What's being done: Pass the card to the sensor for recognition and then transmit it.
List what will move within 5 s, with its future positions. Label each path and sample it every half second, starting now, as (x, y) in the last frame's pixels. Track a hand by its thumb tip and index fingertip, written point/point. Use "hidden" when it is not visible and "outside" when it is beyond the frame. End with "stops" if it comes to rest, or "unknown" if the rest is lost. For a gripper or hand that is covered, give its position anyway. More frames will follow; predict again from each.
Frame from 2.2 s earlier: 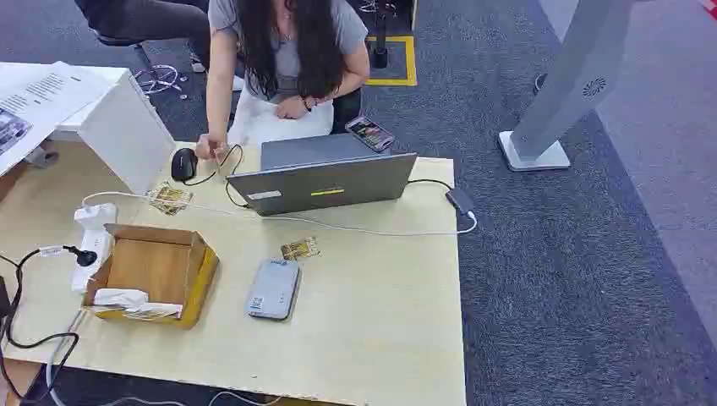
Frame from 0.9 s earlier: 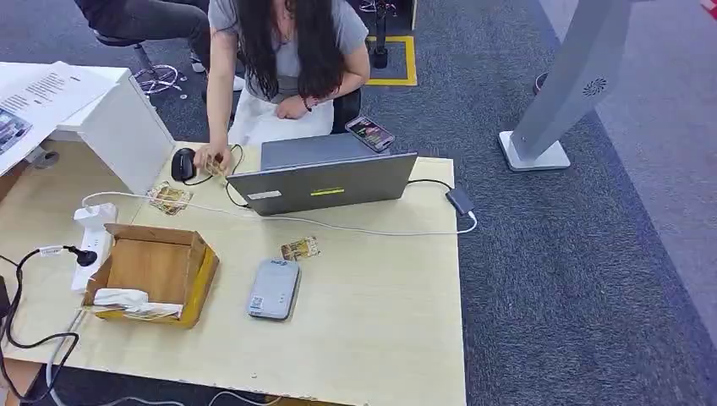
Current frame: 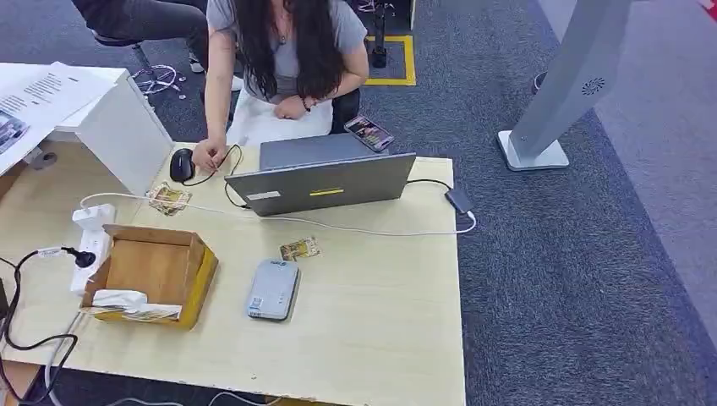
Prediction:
yellow printed card: (214, 166) (211, 167) (210, 164) (149, 55) (137, 144) (113, 199) (111, 200) (101, 195) (138, 209) (175, 223) (205, 238)
robot hand: outside (75, 314)/(0, 320) (118, 307)/(0, 287) (131, 297)/(3, 259) (128, 248)/(67, 185) (115, 219)/(81, 140) (113, 215)/(91, 154) (109, 197)/(112, 186) (146, 212)/(150, 202) (183, 226)/(188, 217) (212, 241)/(217, 232)
human hand on the left: (218, 163)/(210, 168) (215, 160)/(205, 165) (213, 156)/(203, 158) (160, 52)/(154, 44) (148, 126)/(134, 129) (128, 177)/(114, 179) (127, 181)/(114, 184) (127, 183)/(117, 184) (155, 165)/(140, 170) (183, 146)/(164, 156) (194, 141)/(173, 152)

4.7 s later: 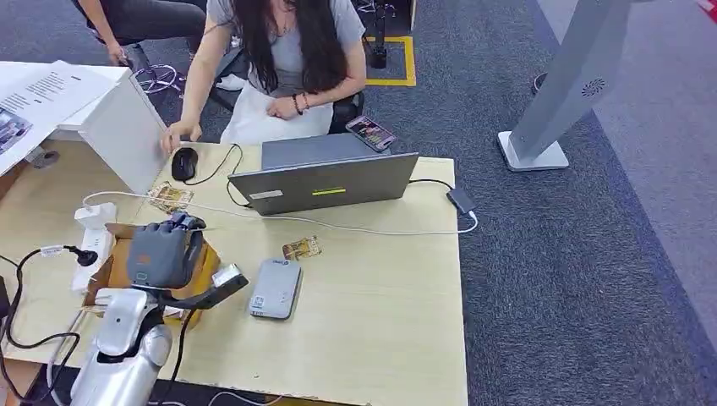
yellow printed card: (189, 229) (215, 243) (242, 258) (268, 273) (271, 273) (253, 249) (224, 223) (158, 146) (133, 135) (108, 124) (160, 156)
robot hand: (198, 232)/(203, 223) (221, 247)/(226, 237) (245, 261)/(249, 252) (268, 276)/(272, 266) (274, 277)/(279, 266) (254, 253)/(260, 244) (229, 227)/(235, 218) (157, 151)/(164, 140) (133, 147)/(134, 127) (109, 142)/(105, 114) (155, 200)/(148, 155)
human hand on the left: (194, 139)/(174, 150) (195, 142)/(173, 154) (196, 146)/(172, 157) (197, 149)/(171, 160) (197, 149)/(171, 160) (196, 149)/(171, 160) (196, 149)/(170, 160) (171, 139)/(166, 146) (141, 131)/(142, 138) (111, 122)/(119, 130) (153, 139)/(148, 145)
human hand on the right: (272, 104)/(268, 112) (267, 104)/(263, 112) (263, 104)/(259, 111) (258, 103)/(254, 111) stops

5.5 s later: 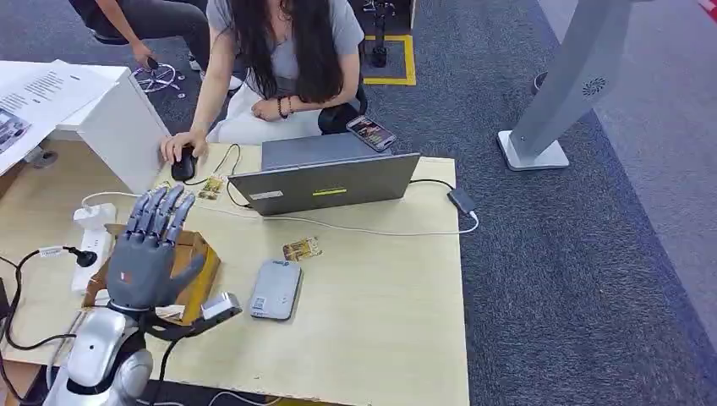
robot hand: (202, 257)/(192, 195) (205, 287)/(196, 225) (209, 317)/(201, 255) (180, 365)/(172, 298) (143, 378)/(135, 309) (124, 376)/(111, 308) (121, 373)/(102, 306) (121, 373)/(102, 306) (141, 336)/(115, 273) (155, 322)/(131, 258) (159, 328)/(140, 265)
human hand on the left: (196, 155)/(178, 159) (196, 157)/(178, 162) (196, 160)/(178, 164) (197, 159)/(179, 164) (198, 158)/(180, 162) (199, 154)/(184, 159) (201, 150)/(191, 155) stops

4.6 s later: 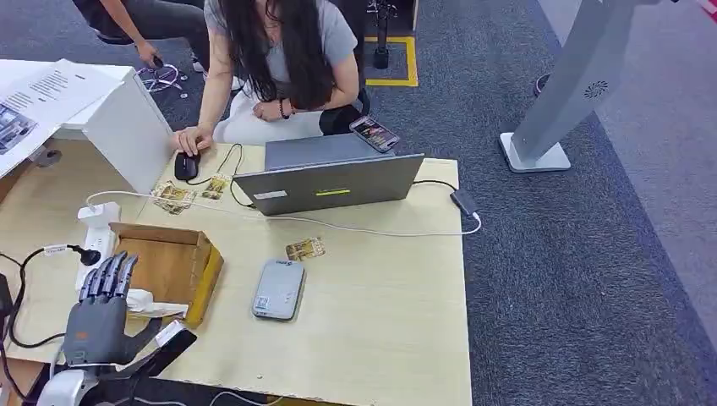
yellow printed card: (142, 315) (142, 315) (147, 315) (154, 316) (158, 314) (158, 301) (158, 285) (157, 268) (159, 251) (150, 224) (131, 164)
yellow cardboard box: (151, 276) (151, 276) (152, 279) (152, 283) (150, 289) stops
robot hand: (157, 321)/(134, 257) (160, 330)/(141, 267) (160, 329)/(148, 283) (159, 321)/(157, 301) (159, 316)/(161, 307) (158, 303)/(161, 294) (157, 287)/(160, 278) (155, 270)/(159, 260) (158, 254)/(163, 245) (150, 227)/(155, 218) (126, 169)/(129, 159)
human hand on the left: (203, 147)/(195, 154) (202, 147)/(194, 154) (200, 148)/(192, 154) (198, 149)/(188, 155) (196, 149)/(186, 155) (194, 148)/(183, 153) (184, 139)/(172, 145) (169, 124)/(157, 134) (172, 124)/(155, 147) (161, 151)/(149, 180) (137, 151)/(136, 167)

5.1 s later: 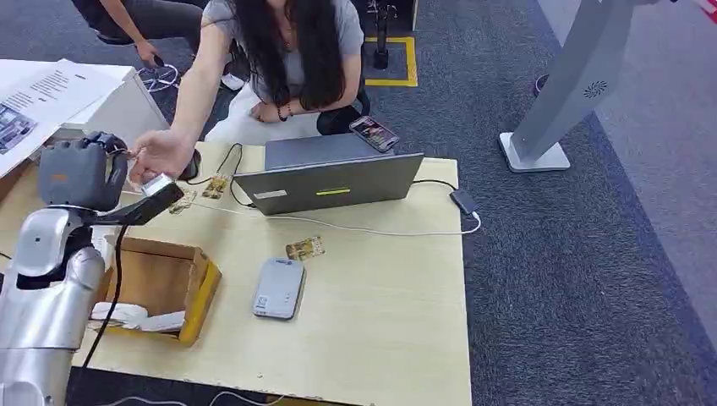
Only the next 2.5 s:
yellow printed card: (127, 153) (123, 155) (127, 158) (212, 179) (220, 192) (223, 191)
robot hand: (121, 157)/(124, 147) (118, 158)/(122, 149) (128, 168)/(122, 131) (137, 216)/(105, 153) (110, 287)/(55, 243) (66, 369)/(0, 365)
human hand on the left: (132, 151)/(133, 165) (128, 151)/(128, 164) (139, 148)/(138, 163) (215, 157)/(203, 162) (194, 143)/(182, 153) (199, 156)/(184, 160)

